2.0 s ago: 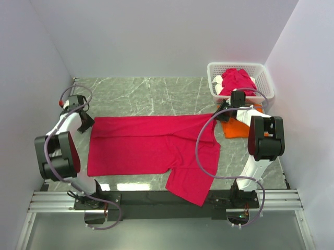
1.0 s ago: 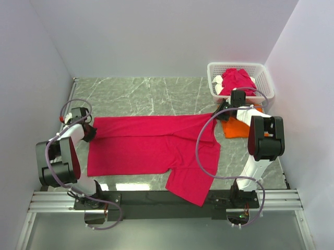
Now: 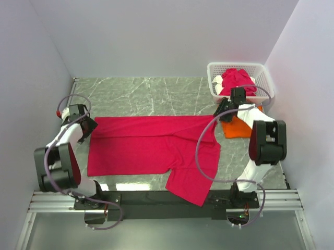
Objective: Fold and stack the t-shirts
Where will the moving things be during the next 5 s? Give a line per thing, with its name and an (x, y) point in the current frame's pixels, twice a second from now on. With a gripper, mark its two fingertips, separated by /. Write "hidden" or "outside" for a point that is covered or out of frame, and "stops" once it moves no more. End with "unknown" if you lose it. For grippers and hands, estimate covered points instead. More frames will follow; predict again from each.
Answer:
robot's left gripper: (83, 139)/(93, 128) (96, 131)/(111, 123) (96, 133)/(112, 126) (96, 133)/(112, 126) (96, 133)/(112, 127) (97, 133)/(112, 127) (96, 133)/(112, 127) (97, 134)/(112, 128) (97, 134)/(112, 128) (97, 134)/(112, 128) (94, 130)/(108, 122)
robot's right gripper: (213, 116)/(219, 119) (197, 133)/(199, 133) (198, 142)/(199, 142) (200, 129)/(201, 129) (195, 130)/(198, 129) (186, 139)/(190, 137) (188, 139)/(192, 138) (187, 137)/(190, 136) (190, 136)/(190, 136) (190, 144)/(193, 142) (205, 123)/(211, 124)

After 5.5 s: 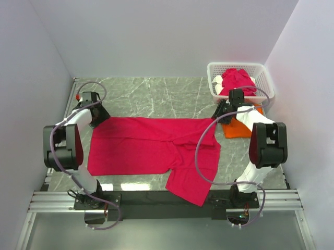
robot's left gripper: (99, 125)/(107, 119) (96, 127)/(102, 122) (93, 127)/(104, 117) (94, 119)/(109, 110) (95, 135)/(111, 128) stops
robot's right gripper: (212, 118)/(218, 121) (215, 117)/(215, 117) (216, 110)/(219, 112) (190, 121)/(193, 121) (184, 139)/(188, 138) (187, 140)/(192, 138) (191, 129)/(191, 129) (187, 117)/(189, 115) (186, 127)/(192, 128) (183, 127)/(187, 130) (183, 128)/(186, 130)

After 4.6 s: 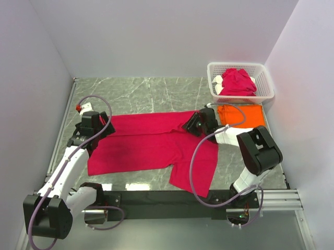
robot's left gripper: (95, 134)/(111, 127) (95, 134)/(111, 127) (95, 134)/(111, 127) (96, 135)/(111, 128) (98, 135)/(114, 128) (128, 137)/(142, 133) (121, 137)/(136, 132) (120, 136)/(135, 131) (121, 136)/(135, 131) (121, 137)/(136, 132) (120, 140)/(135, 135)
robot's right gripper: (183, 127)/(187, 130) (184, 129)/(185, 130) (187, 131)/(187, 131) (189, 142)/(189, 142) (187, 142)/(191, 144) (213, 133)/(215, 135) (211, 137)/(213, 138) (210, 138)/(211, 139) (212, 139)/(212, 139) (214, 143)/(214, 143) (214, 146)/(214, 146)

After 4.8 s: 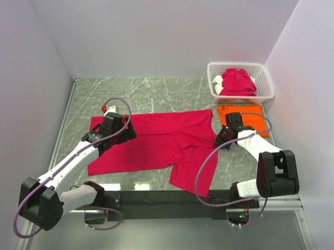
robot's left gripper: (121, 139)/(136, 134) (120, 141)/(135, 136) (112, 139)/(127, 133) (97, 139)/(112, 131) (98, 137)/(112, 130) stops
robot's right gripper: (214, 146)/(214, 146) (214, 149)/(214, 149) (188, 141)/(190, 140) (177, 147)/(179, 146) (179, 148)/(181, 147) (181, 147)/(181, 147) (178, 147)/(178, 147) (182, 148)/(184, 147) (209, 143)/(212, 144) (209, 143)/(211, 144) (210, 145)/(211, 146)

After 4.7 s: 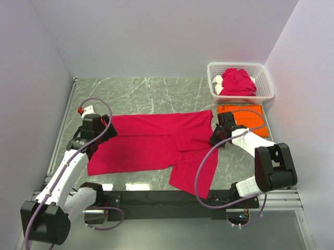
robot's left gripper: (99, 137)/(114, 130) (99, 137)/(114, 130) (99, 137)/(114, 130) (100, 138)/(114, 131) (96, 125)/(105, 118) (94, 127)/(101, 120) (93, 124)/(102, 113) (84, 155)/(94, 140) (90, 169)/(97, 156) (92, 164)/(94, 160) (96, 159)/(96, 159)
robot's right gripper: (209, 144)/(211, 144) (211, 147)/(211, 147) (212, 149)/(212, 149) (212, 147)/(213, 147) (205, 117)/(206, 117) (207, 114)/(209, 116) (208, 111)/(211, 113) (199, 135)/(209, 138) (198, 142)/(208, 145) (199, 144)/(209, 146) (209, 153)/(216, 157)

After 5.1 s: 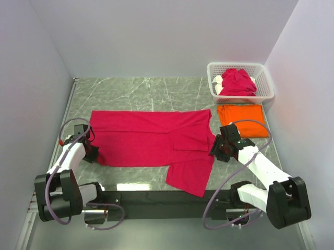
red t-shirt: (156, 144) (156, 144) (156, 141) (156, 138) (156, 135) (156, 134) (156, 134) (156, 134) (156, 134) (156, 134) (154, 131)
robot's left gripper: (96, 159)/(96, 159) (95, 158)/(95, 158) (90, 152)/(90, 152) (89, 147)/(89, 147) (90, 143)/(90, 143) (91, 138)/(91, 138) (89, 137)/(92, 135) (80, 134)/(91, 123) (81, 143)/(94, 131) (84, 145)/(98, 134) (84, 145)/(98, 133)
robot's right gripper: (210, 154)/(217, 158) (209, 159)/(213, 161) (213, 157)/(213, 157) (212, 144)/(212, 144) (211, 139)/(211, 139) (211, 139)/(211, 139) (213, 139)/(213, 139) (200, 135)/(206, 136) (191, 167)/(197, 165) (194, 169)/(198, 167) (192, 144)/(192, 144)

